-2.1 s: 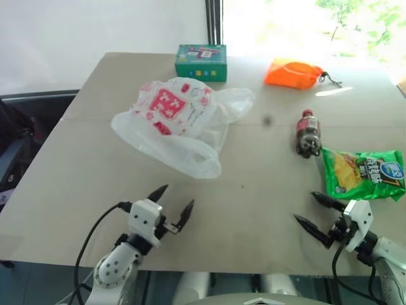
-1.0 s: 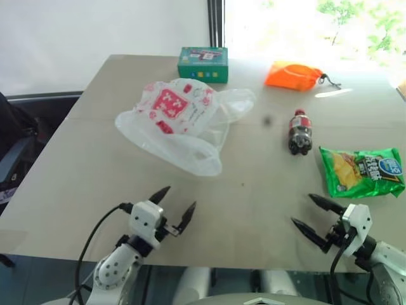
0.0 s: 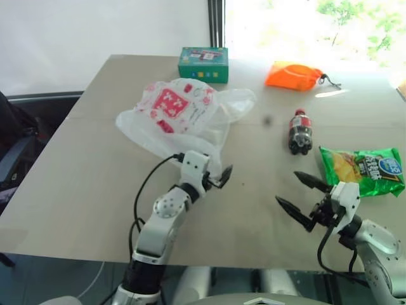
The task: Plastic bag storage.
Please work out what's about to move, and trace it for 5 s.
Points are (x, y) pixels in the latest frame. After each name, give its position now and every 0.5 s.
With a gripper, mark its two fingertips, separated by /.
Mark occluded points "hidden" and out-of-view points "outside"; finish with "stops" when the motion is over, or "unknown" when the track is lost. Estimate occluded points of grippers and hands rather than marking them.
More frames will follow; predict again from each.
white plastic bag with red print: (182, 123) (181, 124) (177, 124) (174, 125) (171, 124) (177, 119) (219, 95) (235, 116) (238, 117) (244, 116) (243, 115)
small cola bottle: (300, 133) (299, 132) (296, 131) (281, 135) (226, 145) (209, 106) (275, 78) (248, 113) (244, 111) stops
green bag of chips: (362, 172) (361, 171) (358, 170) (356, 168) (357, 167) (356, 165) (352, 163) (348, 161) (352, 163) (355, 165) (348, 159)
left gripper: (208, 156)/(232, 165) (207, 156)/(216, 159) (192, 151)/(196, 152) (185, 149)/(189, 150) (191, 149)/(196, 150) (207, 159)/(211, 160) (203, 149)/(207, 150) (205, 145)/(209, 147) (202, 137)/(206, 138) (197, 139)/(201, 140) (197, 135)/(200, 136)
right gripper: (275, 196)/(294, 172) (277, 172)/(298, 152) (281, 134)/(303, 123) (272, 136)/(288, 127) (222, 154)/(234, 137) (196, 108)/(212, 98) (266, 78)/(283, 70) (238, 121)/(257, 108) (256, 121)/(279, 104) (346, 130)/(376, 132) (344, 143)/(362, 143)

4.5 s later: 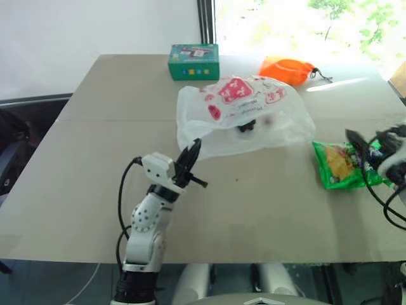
white plastic bag with red print: (244, 116) (243, 115) (242, 114) (240, 114) (242, 115) (242, 115) (240, 115) (233, 109) (225, 105) (231, 111) (238, 118)
small cola bottle: (246, 111) (244, 112) (243, 112) (242, 112) (244, 112) (244, 112) (244, 112) (241, 111) (234, 111) (241, 111) (248, 112)
green bag of chips: (355, 165) (348, 159) (342, 152) (337, 149) (341, 136) (312, 150) (260, 165) (234, 126) (224, 109) (233, 118) (242, 127)
left gripper: (197, 139)/(201, 140) (197, 135)/(200, 136) (196, 132)/(200, 133) (198, 125)/(202, 126) (199, 126)/(202, 127) (199, 128)/(203, 129) (201, 130)/(205, 131) (203, 132)/(206, 134) (205, 135)/(209, 136) (208, 137)/(211, 138) (210, 139)/(214, 141)
right gripper: (346, 130)/(376, 132) (344, 143)/(362, 143) (343, 157)/(348, 155) (350, 160)/(353, 158) (368, 137)/(372, 136) (338, 144)/(342, 142) (277, 154)/(280, 151) (246, 112)/(249, 109) (230, 91)/(234, 89) (248, 115)/(257, 107) (267, 138)/(279, 125)

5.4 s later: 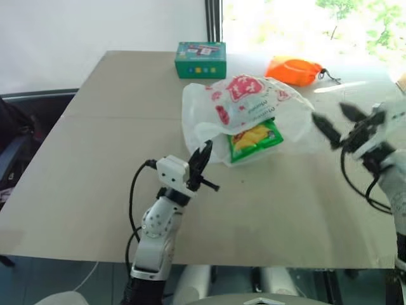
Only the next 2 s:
white plastic bag with red print: (249, 119) (245, 113) (245, 92) (245, 71) (232, 125)
small cola bottle: (258, 111) (256, 107) (261, 99) (269, 105) (260, 124)
green bag of chips: (251, 127) (247, 119) (243, 99) (236, 88) (236, 127)
left gripper: (209, 140)/(213, 141) (201, 120)/(205, 121) (176, 64)/(180, 65) (147, 25)/(152, 26) (149, 125)/(157, 132)
right gripper: (311, 113)/(339, 104) (310, 116)/(327, 110) (338, 61)/(345, 57) (354, 40)/(364, 36) (332, 128)/(334, 126)

